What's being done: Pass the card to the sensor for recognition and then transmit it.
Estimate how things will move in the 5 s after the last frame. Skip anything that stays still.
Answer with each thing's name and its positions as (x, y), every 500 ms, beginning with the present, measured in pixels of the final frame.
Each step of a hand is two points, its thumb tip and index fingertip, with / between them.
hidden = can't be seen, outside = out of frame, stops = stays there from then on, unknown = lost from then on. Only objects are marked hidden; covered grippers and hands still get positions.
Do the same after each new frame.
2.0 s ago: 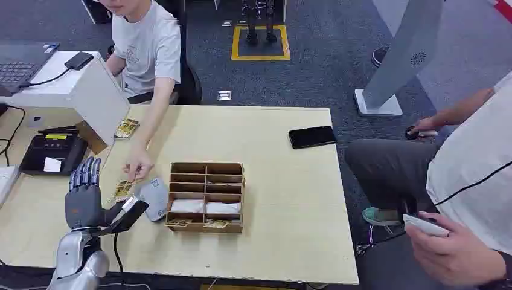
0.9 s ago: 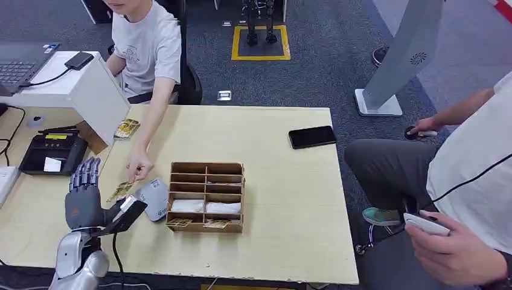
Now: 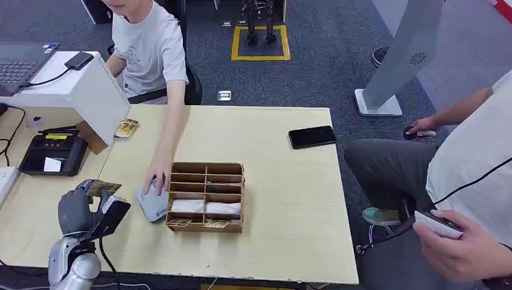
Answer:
gold patterned card: (103, 188) (105, 188) (113, 187) (116, 185) (119, 187) (125, 195) (131, 202) (132, 204) (132, 205) (129, 210) (129, 212)
gray card reader: (153, 200) (144, 202) (144, 202) (144, 202) (144, 202) (144, 203) (144, 205) (144, 206) (143, 207) stops
robot hand: (105, 190)/(93, 182) (105, 189)/(94, 182) (109, 188)/(100, 183) (112, 186)/(104, 181) (115, 188)/(106, 184) (122, 195)/(112, 192) (128, 201)/(117, 199) (129, 203)/(118, 200) (128, 204)/(116, 200) (125, 208)/(113, 204) (124, 211)/(113, 206)
seated assistant's right-side hand: (146, 181)/(143, 195) (145, 172)/(141, 186) (151, 156)/(152, 171) (152, 156)/(152, 171) (152, 163)/(155, 178) (152, 167)/(156, 182) (151, 174)/(157, 186) (152, 182)/(160, 191) (151, 183)/(161, 193) (152, 185)/(160, 191) (154, 179)/(150, 192)
operator's right-side hand: (432, 211)/(414, 225) (443, 206)/(419, 221) (446, 208)/(419, 222) (439, 213)/(415, 227) (425, 215)/(403, 229) (415, 221)/(396, 235) (407, 227)/(391, 241) (405, 231)/(389, 246) (401, 237)/(387, 253) (397, 238)/(384, 253) (402, 234)/(386, 248)

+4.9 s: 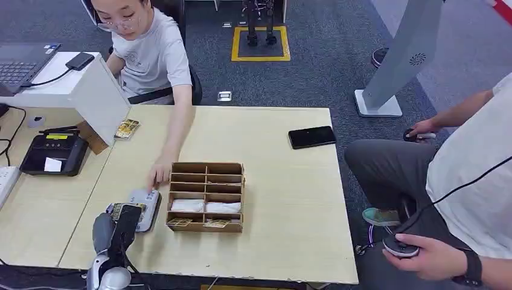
gold patterned card: (129, 211) (129, 212) (119, 205) (111, 198) (45, 141) (43, 117) (60, 105) (77, 93) (100, 107) (124, 128) (124, 128)
robot hand: (124, 211)/(113, 206) (124, 211)/(113, 207) (118, 207)/(104, 205) (109, 200)/(95, 199) (41, 143)/(25, 147) (32, 130)/(13, 137) (42, 131)/(20, 140) (52, 132)/(27, 144) (101, 156)/(80, 142) (159, 187)/(145, 139) (215, 220)/(220, 175)
seated assistant's right-side hand: (154, 179)/(150, 192) (154, 179)/(150, 191) (154, 178)/(150, 191) (152, 167)/(147, 176) (120, 134)/(121, 142) (105, 115)/(104, 122) (97, 101)/(90, 106) (88, 87)/(77, 90) (101, 102)/(92, 108) (119, 125)/(114, 134) (118, 130)/(112, 142)
seated assistant's left-side hand: outside outside outside outside outside outside outside (69, 49)/(66, 53) (68, 44)/(62, 49) (66, 37)/(58, 43) (73, 24)/(56, 35)
operator's right-side hand: (396, 236)/(383, 251) (427, 230)/(398, 239) (488, 205)/(464, 220) (480, 171)/(454, 187) (469, 160)/(437, 165) (473, 159)/(437, 159) (480, 160)/(440, 157) (487, 160)/(443, 155) (490, 148)/(461, 139) (492, 132)/(484, 120) (493, 138)/(484, 125)

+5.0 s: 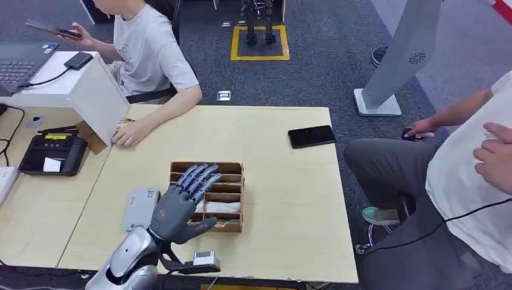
gold patterned card: (179, 223) (179, 223) (179, 223) (179, 223) (179, 223) (179, 223) (179, 223) (180, 223) (167, 208) (135, 173) (103, 137)
robot hand: (215, 220)/(220, 175) (214, 229)/(218, 183) (205, 234)/(209, 190) (196, 236)/(200, 193) (188, 236)/(192, 193) (181, 236)/(187, 195) (180, 238)/(188, 197) (182, 234)/(188, 205) (168, 212)/(172, 201) (136, 174)/(142, 165) (105, 136)/(112, 129)
seated assistant's right-side hand: (118, 130)/(112, 142) (119, 126)/(114, 138) (118, 122)/(116, 136) (119, 120)/(117, 134) (121, 122)/(115, 133) (119, 124)/(116, 134) (116, 127)/(120, 136) (116, 127)/(117, 136) (117, 122)/(116, 132) (120, 114)/(118, 127) (122, 106)/(119, 123)
seated assistant's left-side hand: (73, 24)/(56, 35) (64, 28)/(56, 41) (58, 36)/(57, 45) (60, 35)/(58, 45) (65, 29)/(60, 42) (60, 30)/(60, 44) (63, 29)/(59, 42) (69, 27)/(59, 32) (72, 26)/(59, 31) (72, 28)/(60, 36) (71, 30)/(60, 41)
operator's right-side hand: (493, 138)/(484, 125) (484, 151)/(472, 139) (480, 160)/(464, 150) (475, 167)/(458, 157) (469, 170)/(451, 161) (463, 170)/(444, 162) (462, 170)/(442, 162) (462, 171)/(442, 166) (462, 171)/(442, 166) outside outside

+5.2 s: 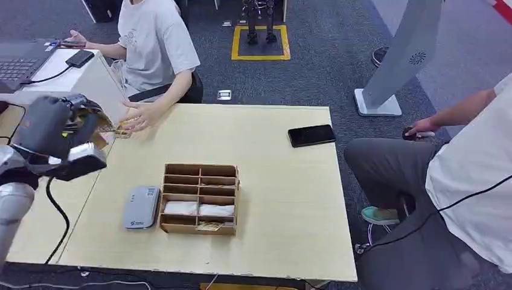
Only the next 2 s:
gold patterned card: (90, 123) hidden hidden (22, 45) (42, 61)
robot hand: (92, 120)/(100, 115) outside outside (28, 50)/(23, 33) (46, 62)/(42, 48)
seated assistant's right-side hand: (123, 103)/(119, 121) (90, 68)/(92, 82) (48, 37)/(48, 53) (60, 51)/(51, 59) (78, 65)/(68, 72)
seated assistant's left-side hand: (71, 31)/(60, 42) outside outside outside (58, 37)/(54, 44)
operator's right-side hand: outside (494, 69)/(474, 69) (471, 88)/(429, 98) (471, 98)/(425, 107) (483, 117)/(438, 121)

